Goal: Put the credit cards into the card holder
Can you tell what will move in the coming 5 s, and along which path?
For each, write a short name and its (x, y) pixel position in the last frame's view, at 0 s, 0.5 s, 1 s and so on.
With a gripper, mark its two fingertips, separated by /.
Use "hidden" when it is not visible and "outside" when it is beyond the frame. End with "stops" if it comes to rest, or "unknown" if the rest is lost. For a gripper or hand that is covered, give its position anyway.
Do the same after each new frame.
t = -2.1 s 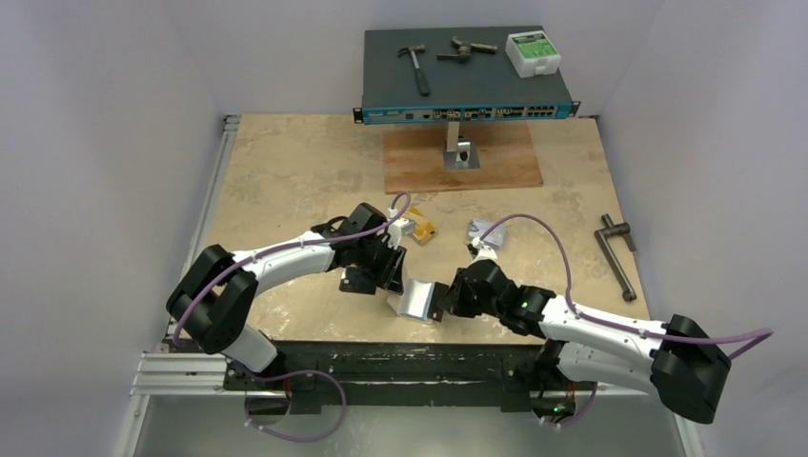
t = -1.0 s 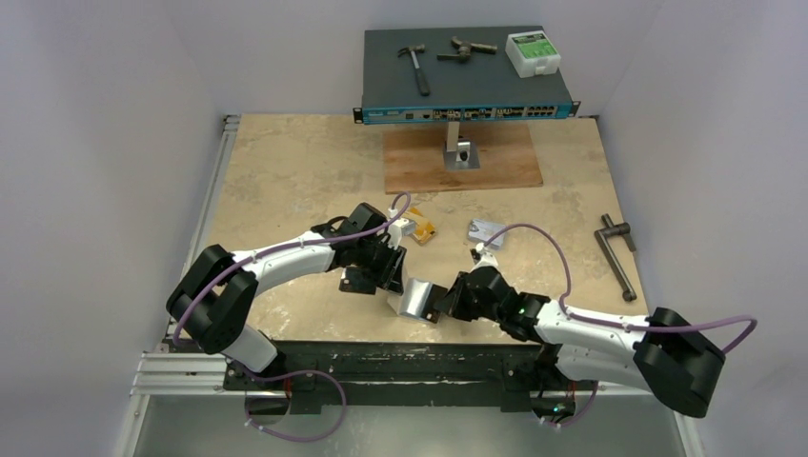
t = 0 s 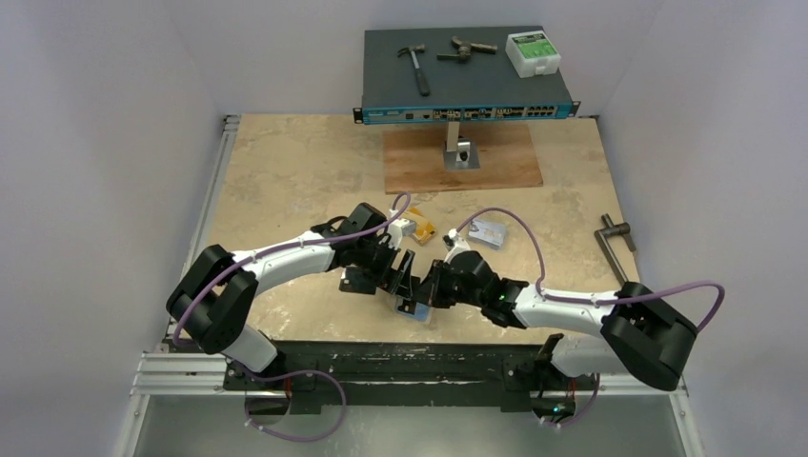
black credit card: (408, 295) (405, 293) (425, 296) (430, 298) (433, 299) (428, 300) (421, 301) (409, 297) (405, 299) (400, 293) (406, 298)
robot's left gripper: (392, 287)/(411, 296) (392, 285)/(403, 290) (389, 283)/(395, 286) (389, 283)/(395, 286) (389, 284)/(395, 286) (389, 284)/(395, 287) (389, 284)/(395, 287) (387, 282)/(400, 288) (390, 277)/(404, 281) (387, 280)/(397, 284) (384, 281)/(391, 285)
robot's right gripper: (410, 295)/(411, 295) (406, 293)/(407, 293) (425, 297)/(426, 297) (438, 303)/(439, 303) (436, 301)/(437, 301) (433, 299)/(434, 299) (420, 304)/(422, 304) (410, 297)/(411, 298) (403, 295)/(405, 295) (400, 293)/(401, 293) (406, 299)/(407, 299)

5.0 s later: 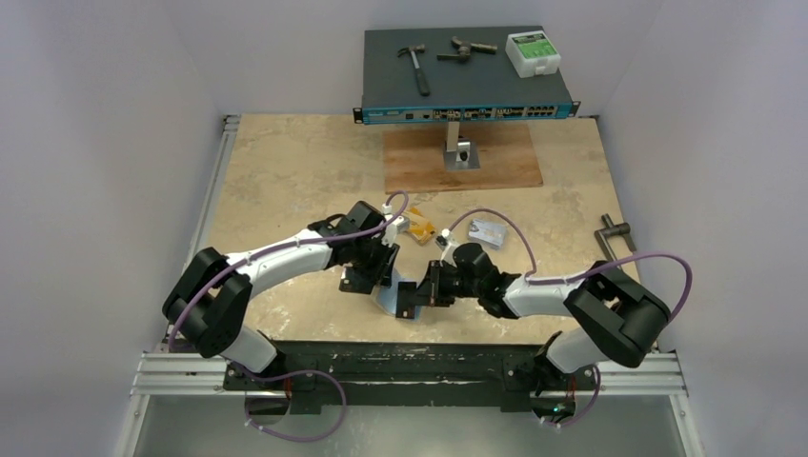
blue-lined card holder: (398, 297) (406, 280) (426, 242) (423, 230) (423, 222) (427, 219) (429, 218) (431, 218) (430, 219) stops
black credit card: (407, 299) (420, 286) (440, 249) (453, 229) (458, 220) (447, 212) (438, 217) (431, 223) (428, 226) (423, 226) (417, 225)
robot's left gripper: (384, 281)/(391, 285) (395, 287)/(396, 288) (416, 236)/(416, 237) (412, 227)/(413, 228) (408, 216)/(409, 217) stops
robot's right gripper: (407, 300)/(408, 300) (418, 295)/(419, 295) (443, 252)/(444, 251) (454, 231)/(455, 230) (459, 224)/(459, 223) (448, 217)/(448, 216) (443, 218)/(443, 216) (427, 228)/(427, 226) (430, 231)/(430, 230) (423, 231)/(423, 229) (417, 229)/(417, 228)

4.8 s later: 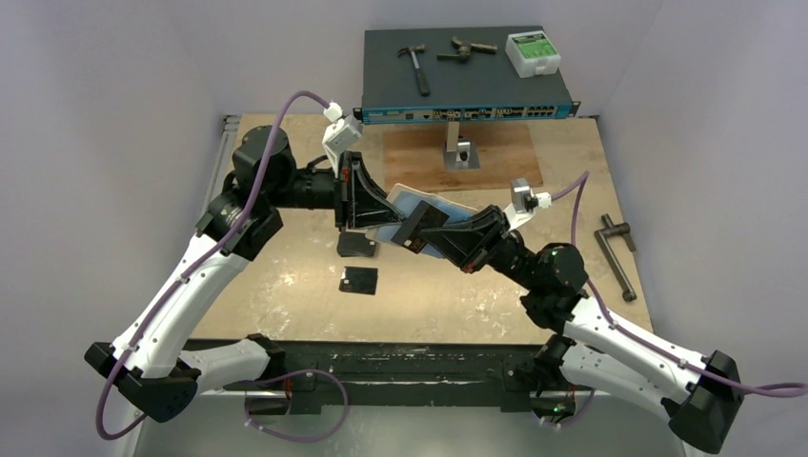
blue-lined card holder: (425, 222) (422, 222) (414, 220) (405, 221) (408, 221) (416, 228) (417, 246) (414, 273) (413, 295) (417, 306) (417, 306)
black credit card: (419, 226) (413, 223) (408, 221) (399, 223) (401, 221) (409, 226) (412, 243) (409, 269) (409, 291) (410, 302) (410, 303)
robot's left gripper: (406, 216)/(406, 217) (405, 214)/(405, 216) (402, 211)/(402, 214) (404, 214)/(404, 216) (406, 211)/(406, 213) (413, 217)/(414, 217) (416, 232)/(417, 232) (396, 254)/(407, 255) (372, 264)/(387, 284) (379, 278)/(379, 307) (384, 275)/(382, 302)
robot's right gripper: (420, 230)/(420, 229) (413, 227)/(413, 226) (407, 225)/(407, 224) (401, 226)/(401, 225) (416, 238)/(425, 224) (432, 258)/(456, 254) (427, 264)/(439, 263) (431, 264)/(433, 265) (433, 308)/(436, 308) (433, 295)/(458, 291) (431, 282)/(437, 282)

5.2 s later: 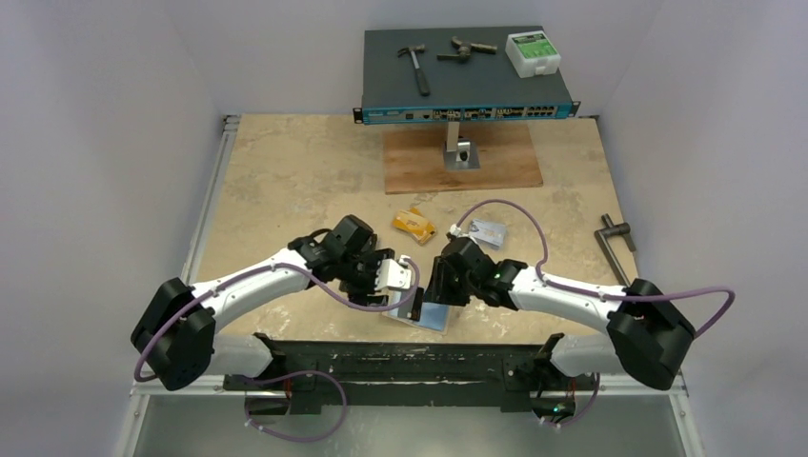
robot's left gripper: (384, 277)/(380, 305) (389, 286)/(381, 311) (387, 297)/(380, 313) (389, 300)/(384, 309) (385, 296)/(381, 303) (383, 298)/(381, 302) (385, 306)/(383, 310) (385, 307)/(383, 310) (387, 298)/(379, 314) (375, 265)/(372, 286) (391, 226)/(395, 247)
robot's right gripper: (424, 297)/(436, 299) (413, 300)/(427, 302) (407, 299)/(422, 302) (405, 299)/(418, 302) (402, 297)/(416, 300) (407, 297)/(422, 300) (402, 301)/(417, 303) (397, 302)/(411, 303) (396, 300)/(413, 302) (412, 271)/(433, 275) (417, 207)/(448, 212)

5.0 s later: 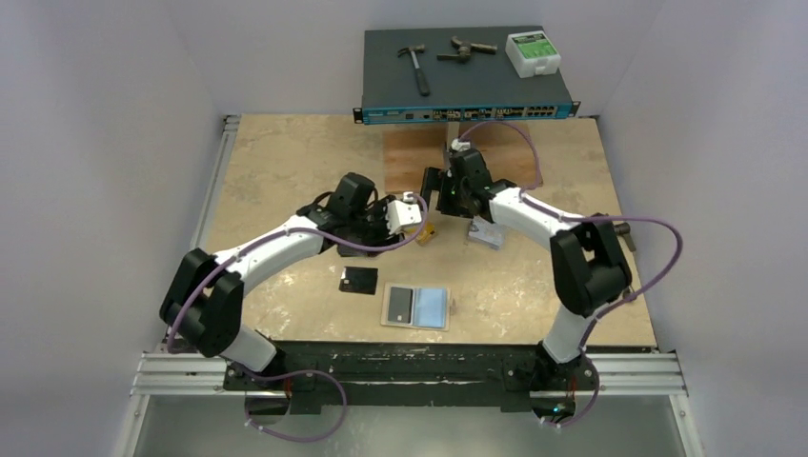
robot's left gripper: (391, 226)/(396, 247) (396, 208)/(399, 229) (400, 209)/(397, 231) (401, 210)/(397, 230) (402, 212)/(399, 228) (400, 218)/(398, 230) (397, 224)/(396, 227) (399, 223)/(398, 227) stops
robot's right gripper: (417, 207)/(448, 212) (413, 212)/(444, 213) (416, 214)/(445, 216) (418, 216)/(445, 216) (418, 218)/(445, 217) (413, 224)/(440, 221) (412, 223)/(441, 220) (416, 223)/(446, 221) (419, 228)/(448, 231) (410, 228)/(433, 238) (410, 211)/(427, 223)

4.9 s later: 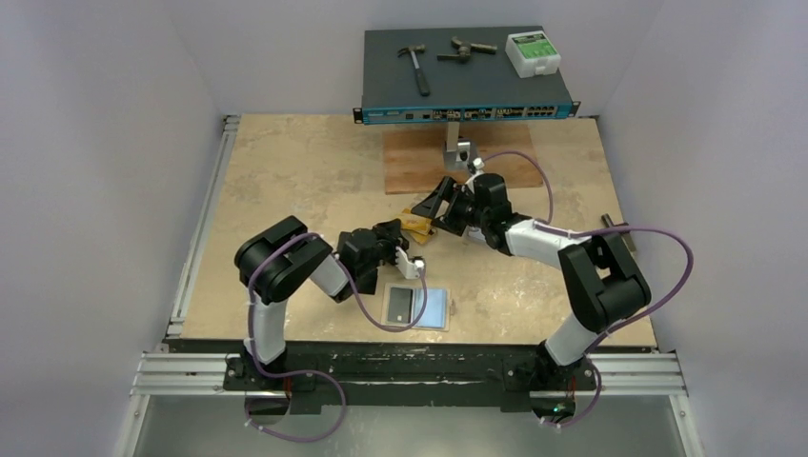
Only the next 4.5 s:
robot's right gripper: (412, 210)/(431, 222) (409, 215)/(425, 226) (417, 214)/(434, 225) (416, 209)/(433, 221) (409, 210)/(425, 221) (409, 212)/(426, 222) (407, 215)/(422, 225) (407, 224)/(417, 235) (404, 220)/(411, 231) (407, 240)/(416, 251)

